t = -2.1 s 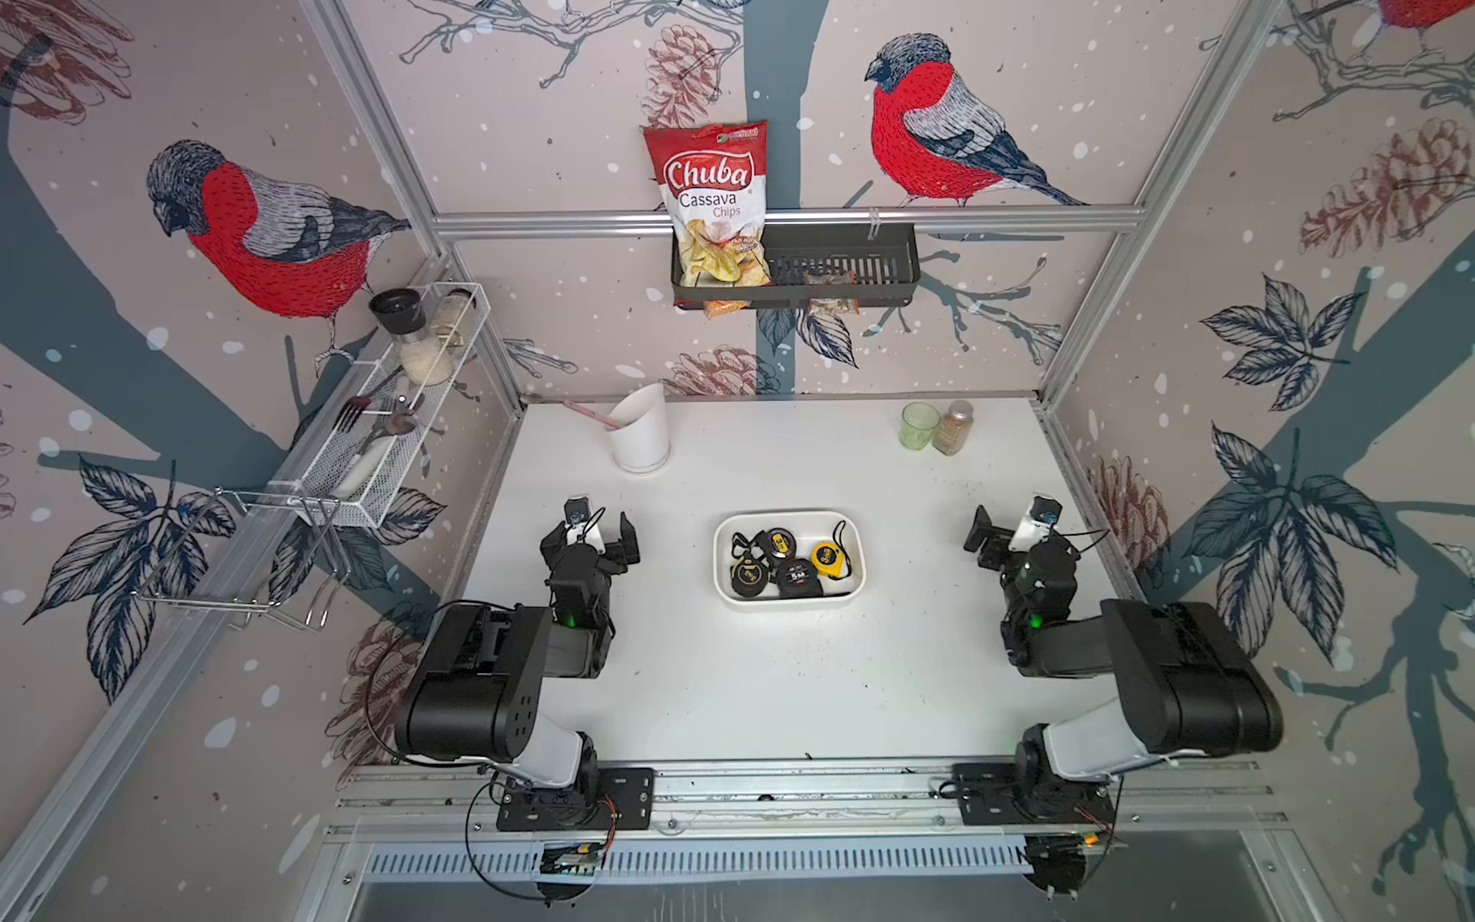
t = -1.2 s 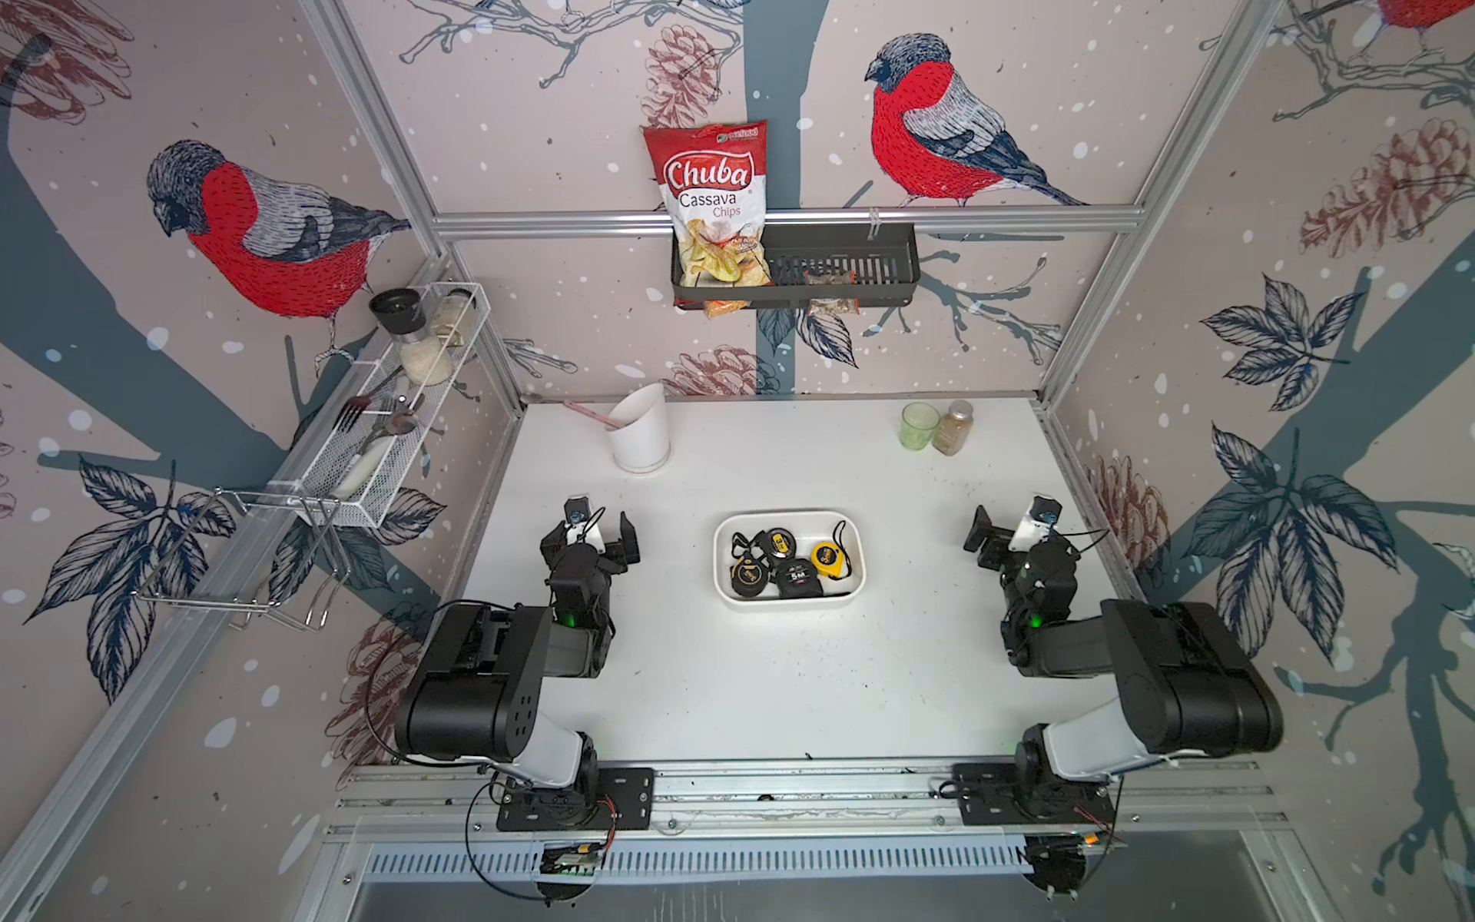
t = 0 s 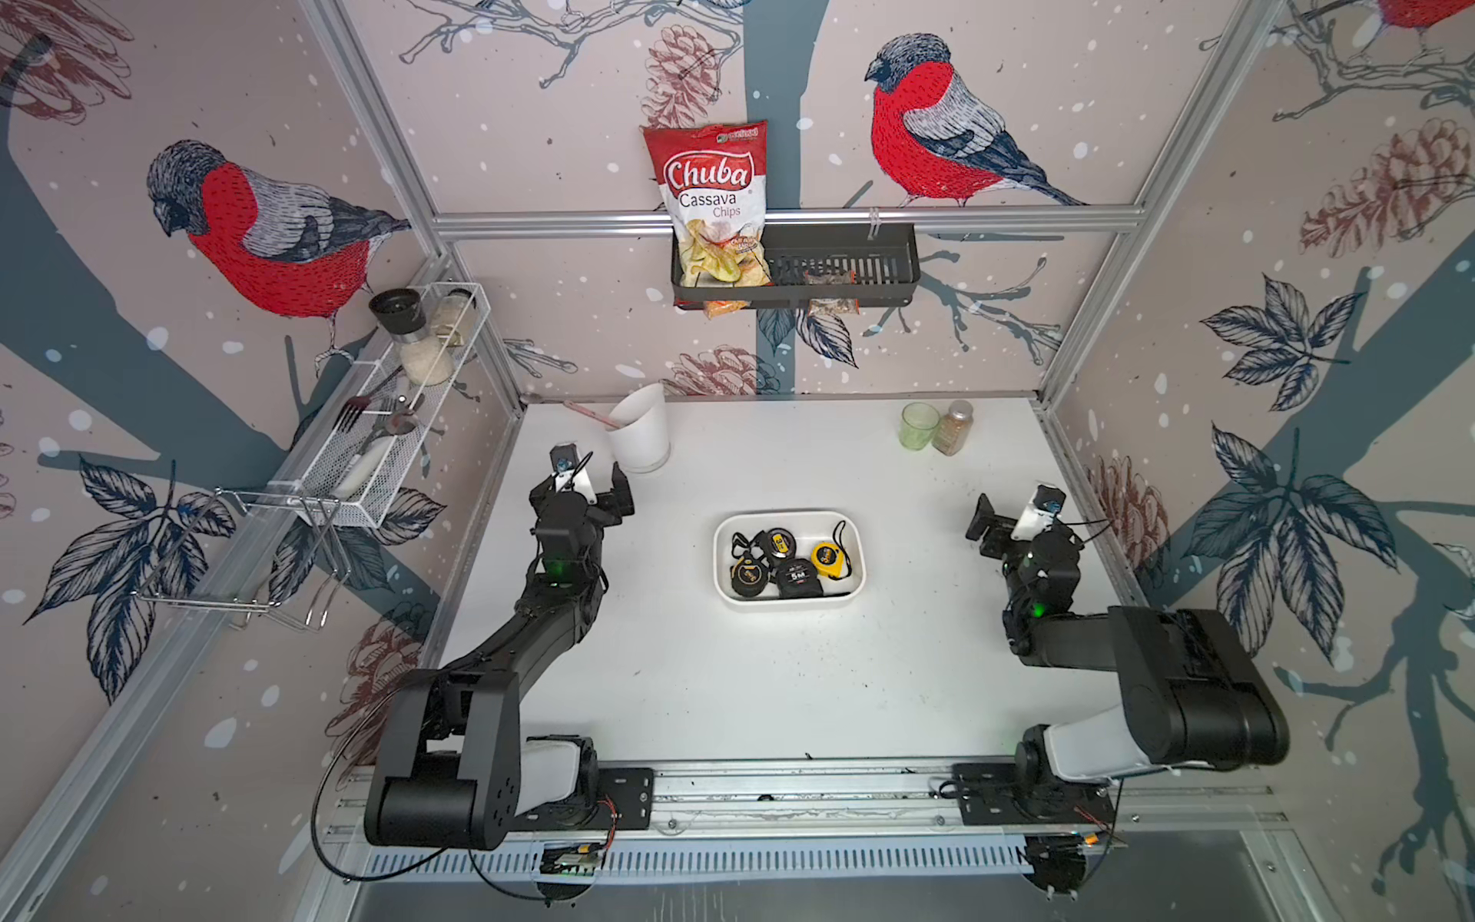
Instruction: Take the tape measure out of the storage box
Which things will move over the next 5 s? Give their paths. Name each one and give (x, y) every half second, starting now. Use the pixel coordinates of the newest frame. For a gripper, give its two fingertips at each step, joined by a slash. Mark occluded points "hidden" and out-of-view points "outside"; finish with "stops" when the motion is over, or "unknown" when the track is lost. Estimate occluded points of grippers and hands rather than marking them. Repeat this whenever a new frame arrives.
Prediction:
robot's left gripper: (559, 474)/(617, 466) (622, 436)/(671, 428) (667, 470)/(712, 456) (720, 495)/(763, 482) (732, 566)/(781, 561) (738, 570)/(787, 565) (723, 557)/(772, 560) (720, 553)/(765, 556) (734, 549)/(762, 551) (725, 544)/(762, 548) (722, 549)/(760, 560)
robot's right gripper: (982, 497)/(1039, 510) (979, 497)/(1036, 509) (961, 464)/(1019, 472) (905, 462)/(960, 468) (916, 460)/(974, 468) (917, 476)/(975, 482) (917, 475)/(974, 481) (917, 482)/(974, 488) stops

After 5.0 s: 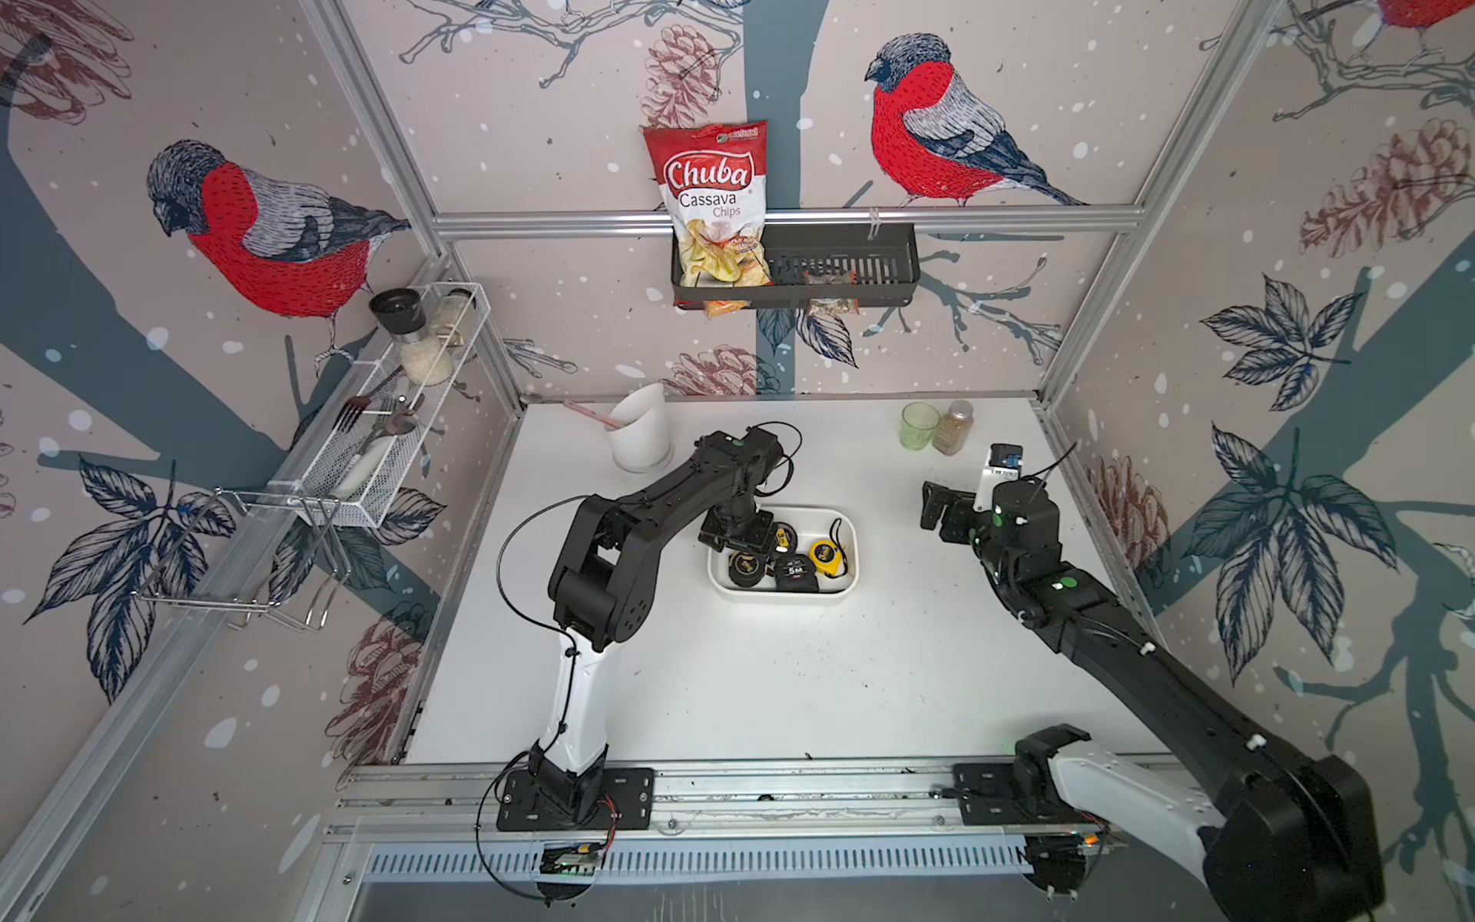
round black tape measure with yellow ring: (747, 569) (747, 569) (747, 569) (748, 557) (750, 542) (759, 519) (785, 494) (818, 488) (849, 488) stops
robot's left gripper: (722, 549)/(760, 560) (731, 558)/(770, 570) (729, 558)/(768, 570) (738, 559)/(766, 568) (741, 530)/(772, 540) (748, 508)/(782, 513) (769, 489)/(803, 486) (807, 484)/(839, 471) (836, 486)/(868, 470) stops
robot's right gripper: (926, 485)/(984, 492) (926, 485)/(984, 493) (924, 487)/(982, 495) (927, 486)/(985, 495) (923, 489)/(980, 497) (895, 504)/(945, 507) (871, 514)/(910, 514) (835, 510)/(868, 506) (837, 501)/(871, 497) (847, 495)/(874, 493) (852, 489)/(864, 488)

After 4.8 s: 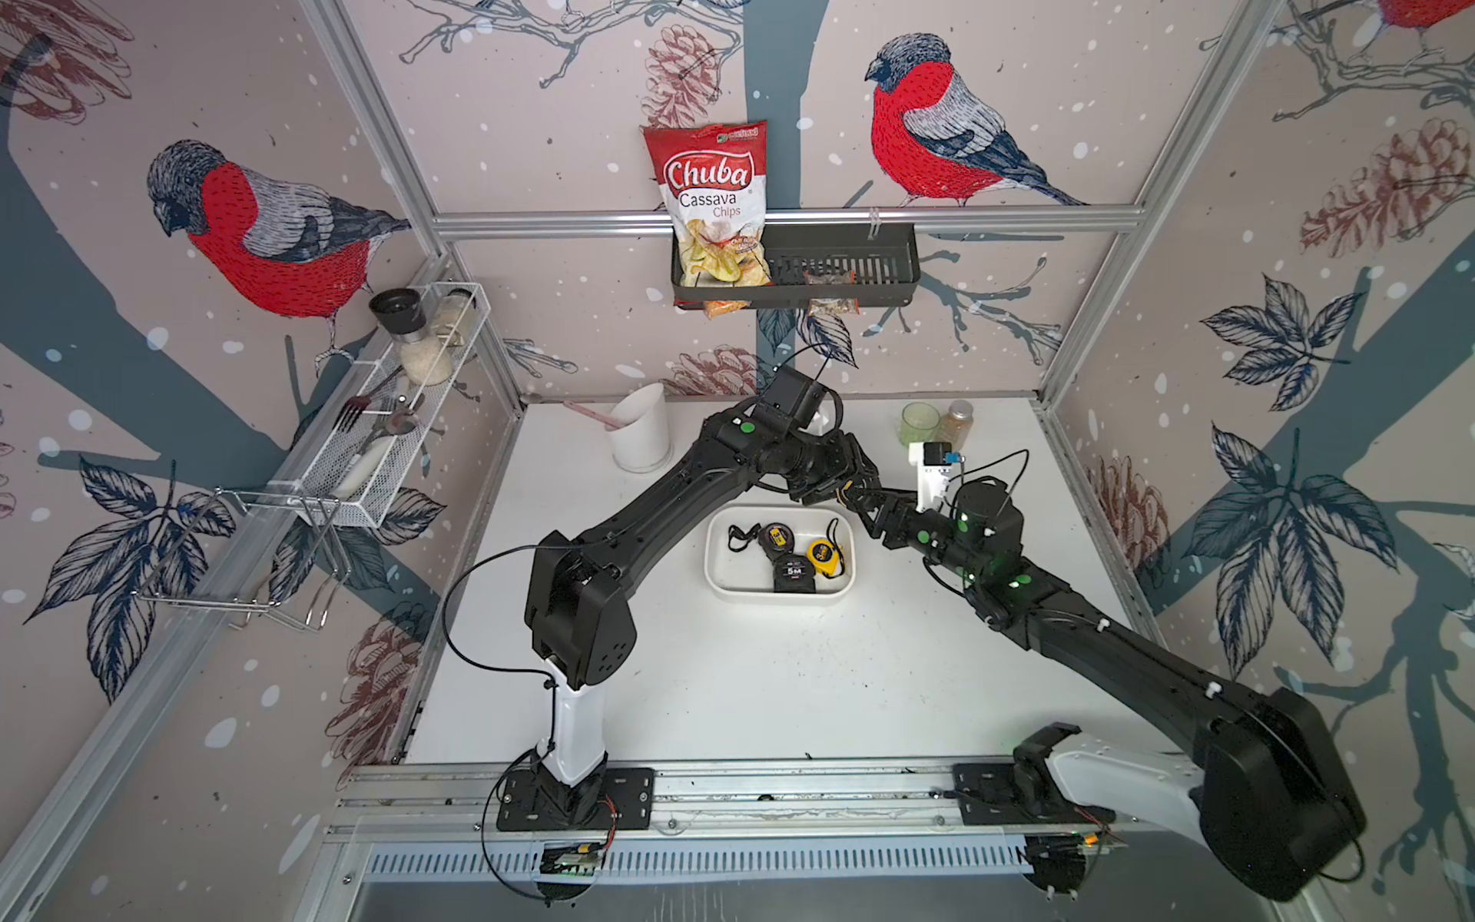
round black tape measure with yellow ring: (857, 491) (859, 488) (867, 483) (933, 487) (951, 505) (926, 511) (907, 512) (900, 512) (901, 519) stops
robot's left gripper: (844, 491)/(875, 473) (846, 486)/(877, 468) (848, 487)/(885, 465) (807, 476)/(845, 452) (764, 491)/(807, 477) (755, 510)/(799, 500) (751, 522)/(797, 513) (748, 524)/(794, 514) (748, 526)/(794, 516) (750, 521)/(796, 511) (744, 535)/(792, 526)
robot's right gripper: (850, 492)/(869, 491) (851, 485)/(864, 485) (861, 482)/(875, 482) (921, 486)/(936, 489) (954, 508)/(966, 518) (928, 505)/(937, 516) (904, 509)/(912, 521) (896, 510)/(904, 521) (896, 516)/(907, 531) (902, 512)/(919, 535) (924, 505)/(952, 532)

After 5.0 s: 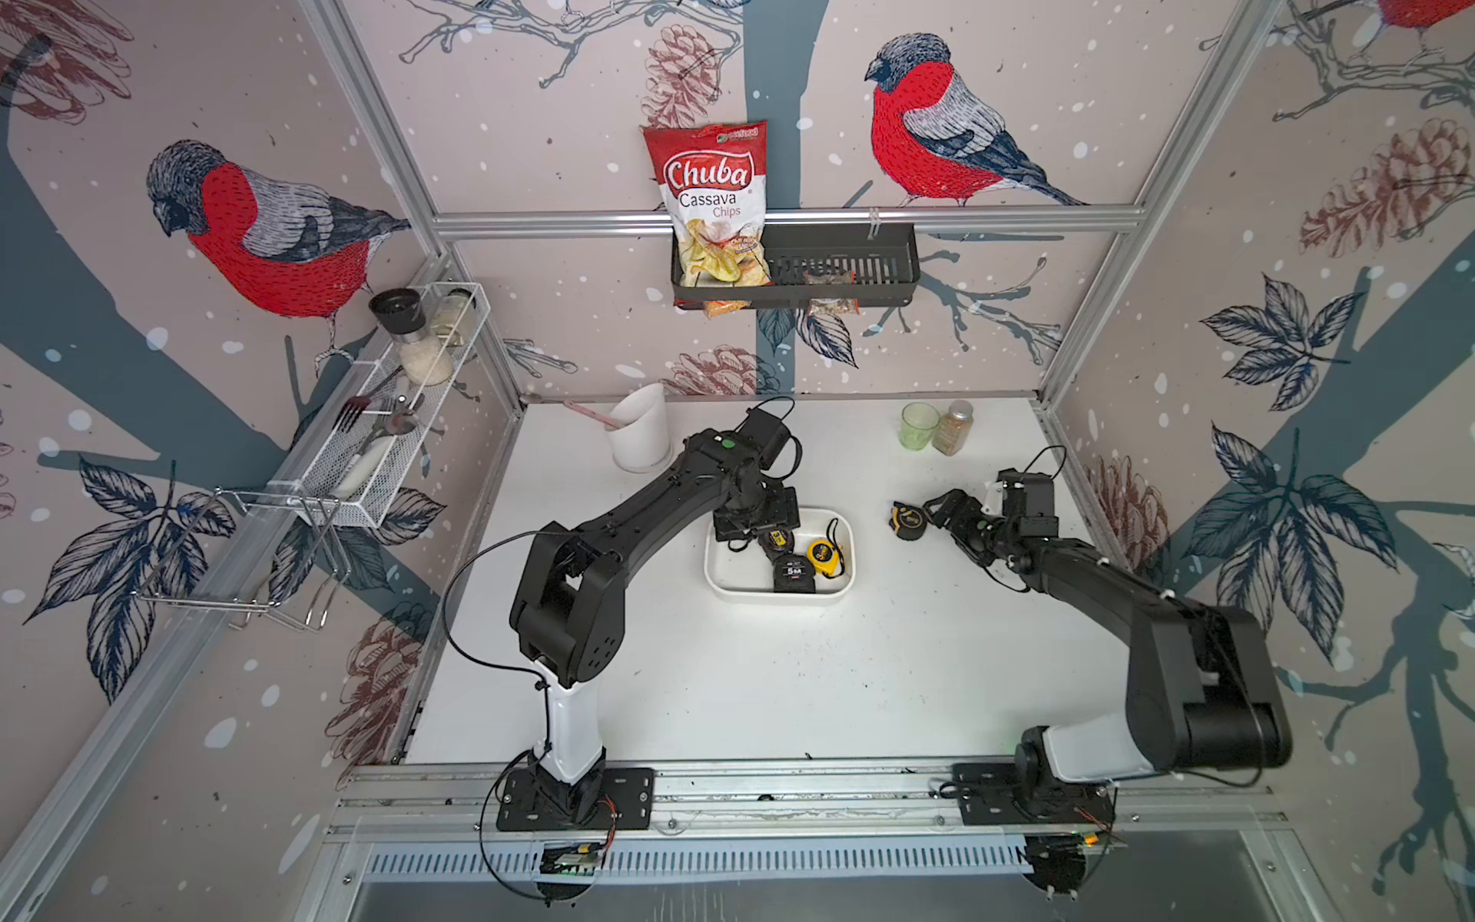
black tape measure with yellow label: (777, 539) (777, 539) (777, 539) (777, 537) (786, 486) (815, 492) (835, 502) (843, 503) (853, 491) (923, 500) (942, 550)
robot's left gripper: (744, 535)/(792, 526) (749, 544)/(796, 537) (759, 544)/(804, 537) (767, 538)/(791, 534) (772, 485)/(805, 478) (805, 495)/(836, 481) (820, 506)/(851, 488) (825, 503)/(854, 484) (828, 495)/(861, 473) (789, 484)/(835, 454) (750, 490)/(803, 470)
robot's right gripper: (924, 505)/(952, 532) (936, 481)/(971, 502) (933, 479)/(968, 499) (936, 482)/(969, 501) (888, 519)/(914, 530) (844, 523)/(862, 524) (825, 503)/(847, 506) (830, 496)/(839, 498) (841, 487)/(851, 490) (925, 493)/(936, 500) (937, 546)/(946, 560)

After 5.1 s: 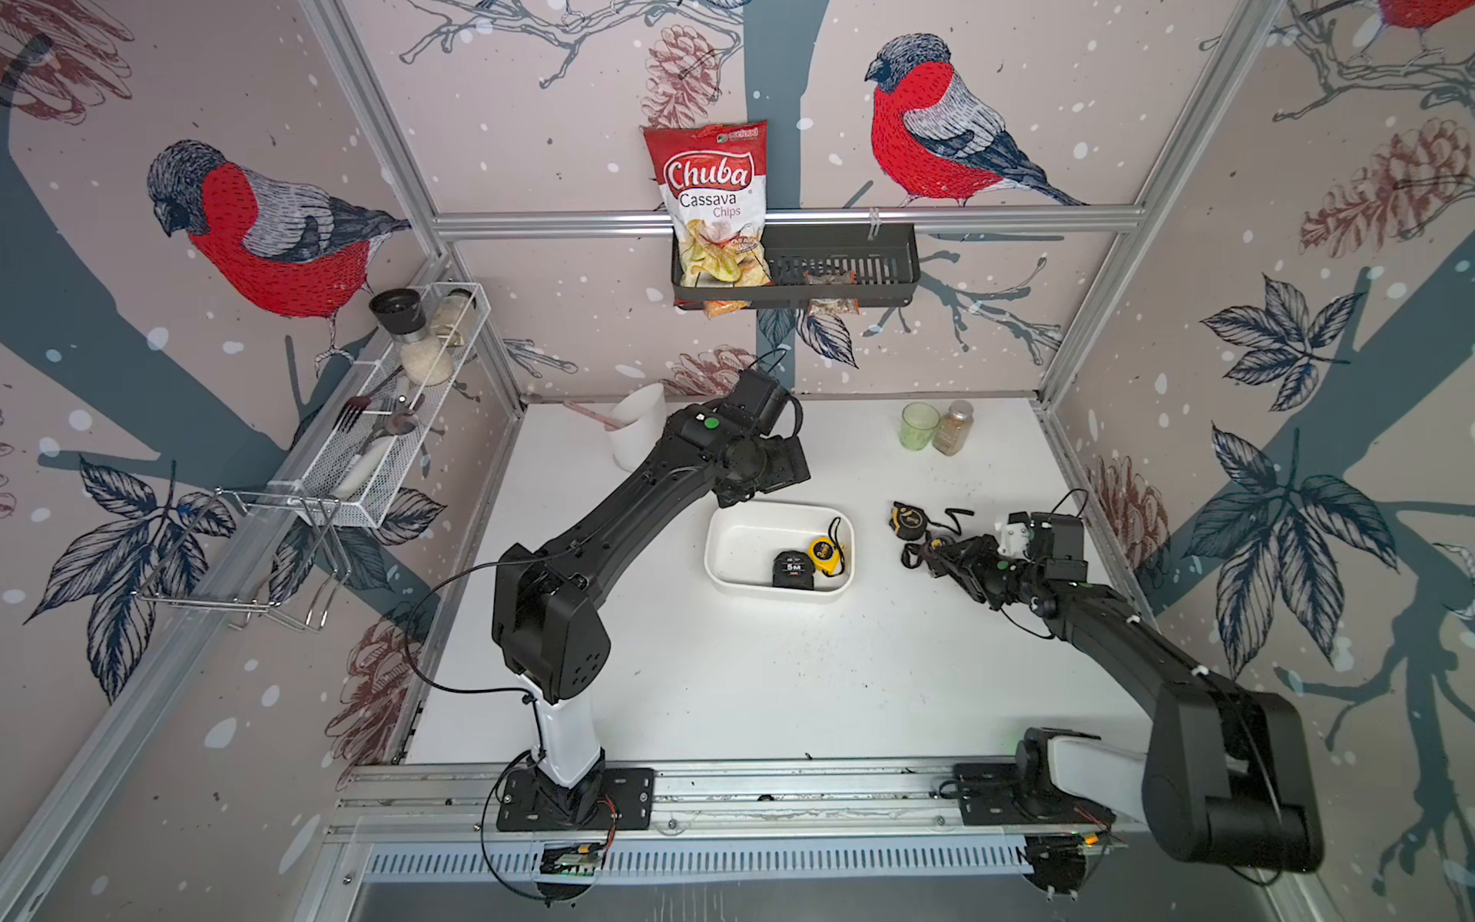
black tape measure with white label: (793, 569) (793, 569) (793, 569) (793, 569) (793, 569) (793, 569) (793, 569) (793, 569) (791, 569) (784, 501) (818, 491)
robot's left gripper: (747, 490)/(800, 472) (730, 497)/(785, 484) (725, 500)/(781, 488) (723, 501)/(779, 489) (736, 518)/(791, 510) (764, 545)/(818, 550) (764, 570)/(817, 578) (769, 572)/(820, 579) (774, 568)/(810, 574) (765, 497)/(806, 495) (802, 496)/(840, 479)
robot's right gripper: (936, 551)/(944, 565) (940, 559)/(948, 574) (936, 557)/(945, 572) (937, 556)/(956, 585) (959, 536)/(988, 575) (971, 494)/(1001, 529) (965, 495)/(995, 529) (962, 494)/(992, 528) (960, 496)/(987, 528) (908, 516)/(935, 540) (854, 515)/(878, 524)

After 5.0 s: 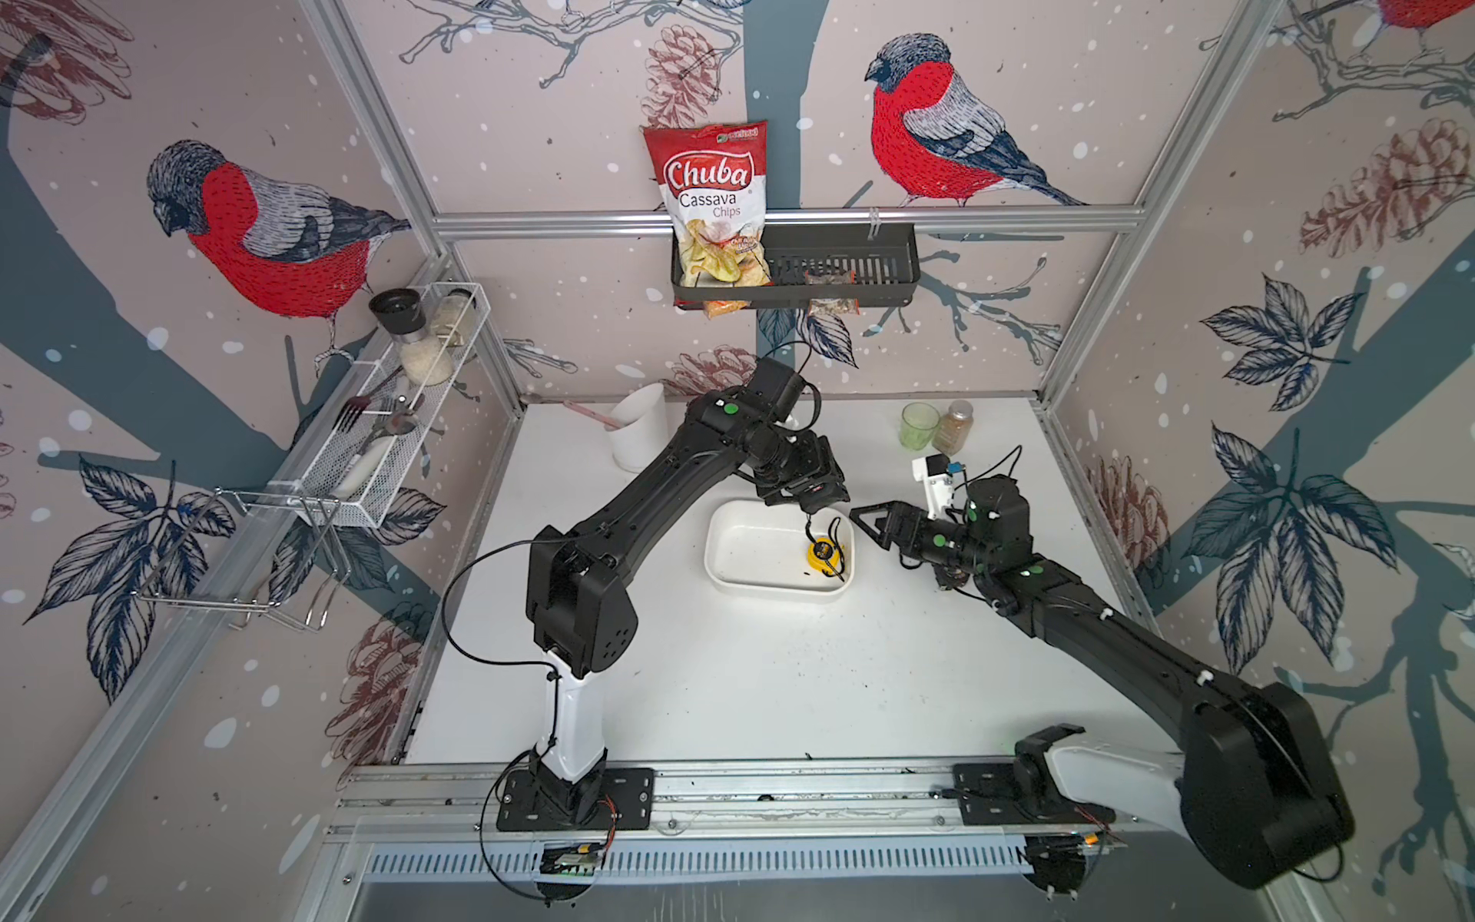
black tape measure with white label: (821, 491) (841, 497) (851, 493) (878, 490) (976, 488) (1003, 505) (989, 499) (975, 505) (961, 514) stops
robot's left gripper: (804, 496)/(841, 479) (831, 507)/(864, 483) (838, 503)/(870, 478) (829, 497)/(869, 461) (795, 488)/(840, 458) (767, 498)/(816, 473) (756, 499)/(808, 477) (746, 498)/(798, 477) (734, 494)/(788, 474) stops
robot's right gripper: (851, 514)/(876, 522) (833, 498)/(861, 500) (834, 494)/(848, 496) (856, 490)/(871, 493) (974, 493)/(988, 506) (987, 498)/(997, 516) (975, 495)/(981, 513) (948, 501)/(953, 521) (948, 506)/(952, 526) (951, 501)/(957, 537) (965, 502)/(975, 547)

